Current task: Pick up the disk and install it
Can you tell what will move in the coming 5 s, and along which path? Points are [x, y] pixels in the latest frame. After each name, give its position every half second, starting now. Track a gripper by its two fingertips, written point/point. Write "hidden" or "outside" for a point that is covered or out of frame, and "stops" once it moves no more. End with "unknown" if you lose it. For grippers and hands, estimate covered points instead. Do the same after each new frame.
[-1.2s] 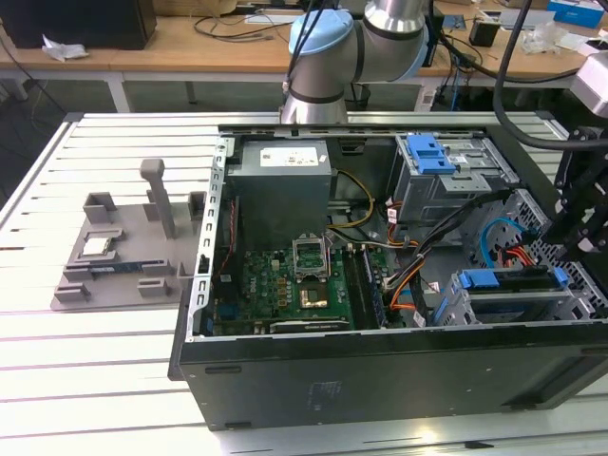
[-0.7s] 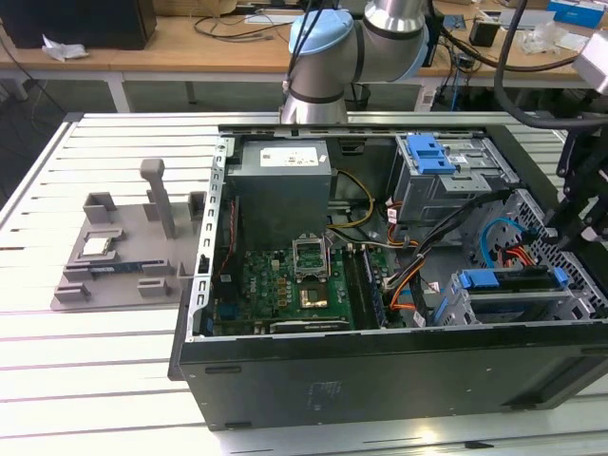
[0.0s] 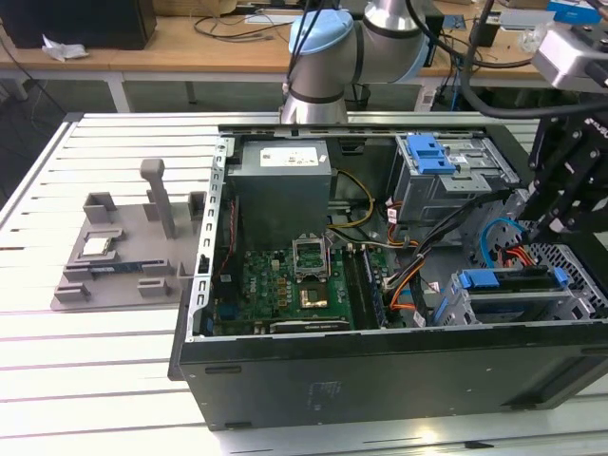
blue SATA cable: [502, 235] [502, 235] [502, 235] [500, 234] [499, 235] [498, 240] [497, 244] [495, 246] stops
black robot gripper: [520, 216]/[530, 240] [516, 215]/[525, 242] [515, 219]/[523, 243] [515, 224]/[521, 240] [516, 231]/[519, 242] [515, 242]/[519, 252] [513, 252]/[516, 261] [509, 258]/[513, 267] [508, 261]/[512, 270] stops

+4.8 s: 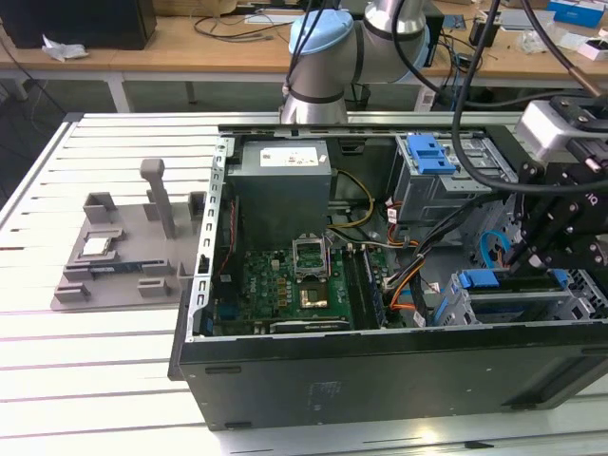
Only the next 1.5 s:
black robot gripper: [506, 263]/[510, 272] [505, 265]/[509, 274] [509, 259]/[514, 270] [516, 250]/[522, 261]

